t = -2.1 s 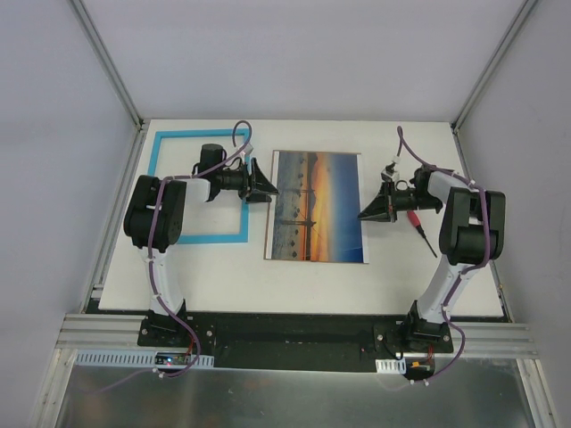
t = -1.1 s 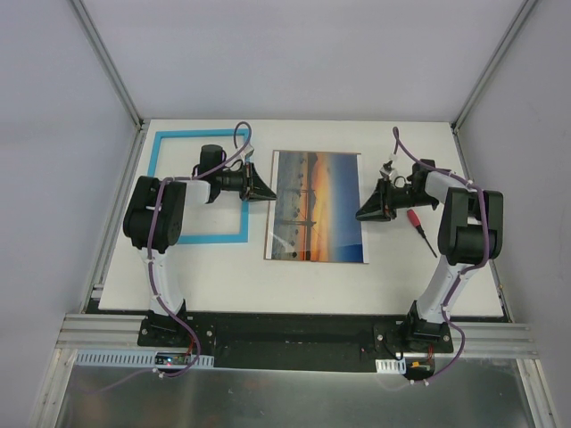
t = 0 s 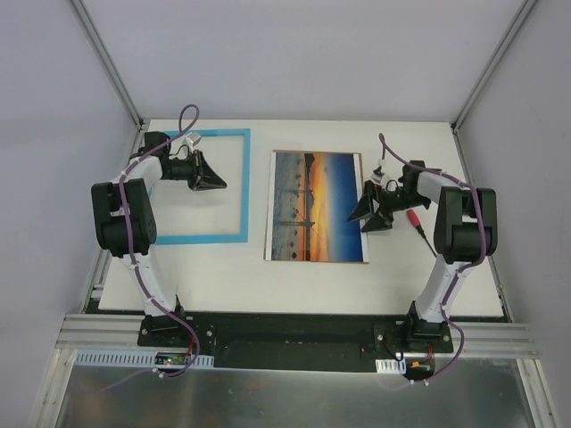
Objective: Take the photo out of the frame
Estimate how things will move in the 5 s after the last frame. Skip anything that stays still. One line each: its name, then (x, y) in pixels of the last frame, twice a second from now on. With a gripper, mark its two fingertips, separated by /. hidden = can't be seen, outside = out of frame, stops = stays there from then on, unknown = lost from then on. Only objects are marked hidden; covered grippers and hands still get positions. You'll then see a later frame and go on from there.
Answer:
clear plastic sheet: (267, 193) (248, 188) (225, 188) (212, 186) (203, 186) (199, 189) stops
robot's left gripper: (227, 183)/(227, 182) (206, 173)/(207, 173) (181, 174)/(181, 174) (169, 172)/(170, 172) (159, 173)/(160, 172) (154, 180)/(156, 178) (146, 179)/(150, 177) (152, 185)/(163, 180) (184, 178)/(203, 176) (216, 180)/(234, 182) (258, 186)/(274, 190)

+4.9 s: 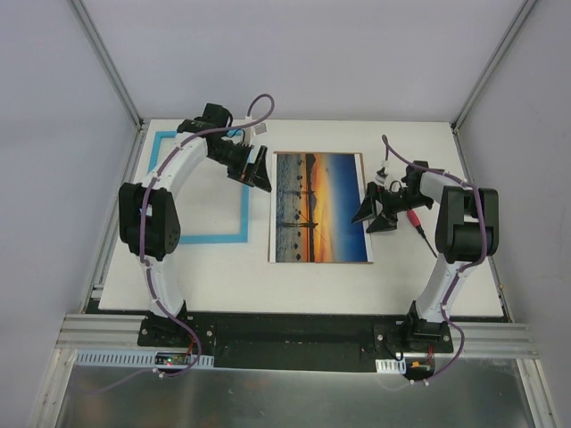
robot's left gripper: (256, 184)/(272, 189) (274, 200)/(291, 202) (267, 206)/(288, 207) (263, 207)/(285, 208) (259, 208)/(283, 209) (269, 212)/(291, 212) stops
robot's right gripper: (353, 222)/(367, 230) (357, 218)/(371, 227) (360, 219)/(376, 227) (360, 219)/(376, 227) (360, 219)/(376, 227) (359, 220)/(375, 229) (358, 219)/(374, 229) (357, 219)/(371, 228) (354, 215)/(362, 219) (347, 214)/(358, 217) (349, 215)/(357, 221)

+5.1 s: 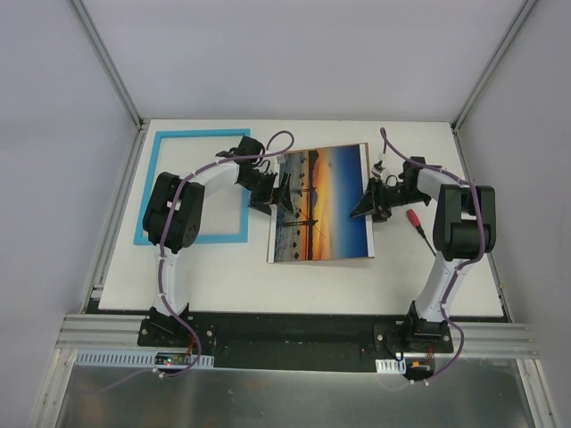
robot's left gripper: (273, 213)/(294, 212) (276, 216)/(296, 214) (271, 209)/(289, 205) (275, 207)/(290, 201) (282, 208)/(292, 200) (286, 209)/(296, 200) (288, 204)/(296, 196) (289, 201)/(295, 194) (289, 196)/(295, 190) (289, 197)/(292, 193) (285, 192)/(286, 191)
robot's right gripper: (350, 216)/(355, 221) (350, 215)/(350, 215) (353, 214)/(353, 214) (356, 209)/(356, 209) (357, 212)/(357, 212) (354, 217)/(354, 217) (353, 215)/(356, 220) (347, 221)/(355, 227) stops

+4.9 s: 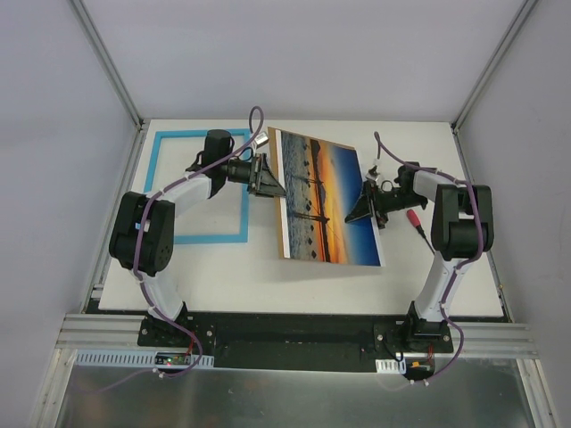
sunset photo: (326, 200) (327, 198) (330, 205) (334, 211) (334, 212) (325, 213) (314, 211) (313, 213) stops
brown backing board: (321, 198) (320, 196) (305, 193) (294, 191) (280, 186) (255, 179) (241, 176) (238, 178) (237, 179) (235, 178) (223, 175)
robot's left gripper: (286, 193)/(287, 191) (281, 189)/(281, 189) (269, 187)/(269, 187) (258, 185)/(258, 185) (242, 178)/(242, 178) (217, 172)/(217, 172) (204, 170)/(204, 170) (203, 173)/(203, 172) (202, 174)/(202, 173) (199, 172)/(200, 172) (184, 161)/(185, 161)
robot's right gripper: (346, 220)/(355, 229) (350, 219)/(357, 228) (352, 219)/(360, 227) (355, 219)/(364, 227) (359, 221)/(365, 226) (362, 222)/(367, 227) (365, 224)/(367, 225) (361, 224)/(365, 227) (352, 231)/(358, 233) (352, 233)/(359, 233) (357, 233)/(363, 233)

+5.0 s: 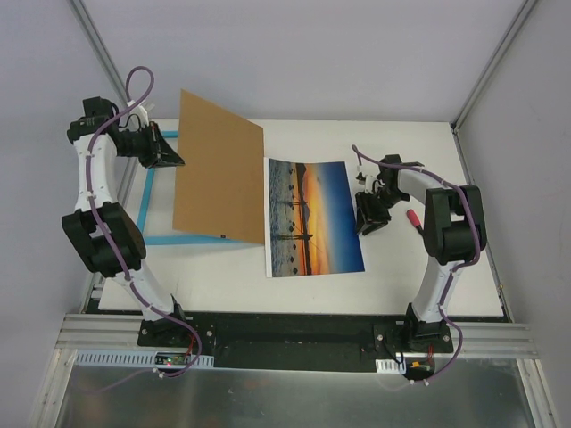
brown backing board: (222, 175) (211, 179) (206, 181) (204, 182) (203, 186) (201, 187) (197, 186) (196, 189) stops
blue picture frame: (197, 185) (197, 185) (195, 185) (195, 185) (194, 184) (192, 183) (188, 181) stops
robot's left gripper: (183, 160)/(183, 160) (172, 162)/(172, 162) (164, 165)/(165, 165) (159, 169)/(160, 168) (158, 176)/(158, 175) (153, 180)/(154, 180) (147, 182)/(149, 181) (128, 189)/(141, 187) (132, 193)/(153, 188) (160, 179)/(187, 179) (199, 176)/(225, 182)

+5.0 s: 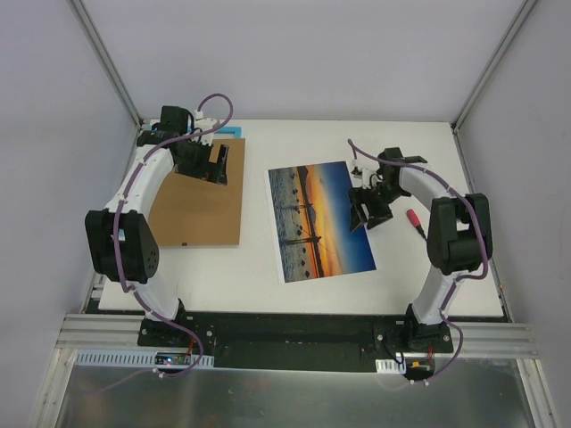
robot's left gripper: (201, 175)/(227, 182) (251, 169)/(272, 179) (274, 186)/(293, 189) (281, 195)/(300, 195) (281, 205)/(301, 205) (291, 218)/(310, 220) (303, 230)/(321, 232) (250, 156)/(265, 155) (191, 157)/(207, 150) (189, 163)/(206, 156) (188, 162)/(206, 155)
robot's right gripper: (351, 230)/(367, 228) (343, 250)/(355, 241) (344, 260)/(357, 254) (345, 256)/(360, 250) (353, 240)/(370, 237) (354, 224)/(370, 222) (357, 210)/(375, 207) (346, 228)/(367, 210) (295, 243)/(308, 217) (279, 263)/(288, 236) (286, 263)/(294, 235)

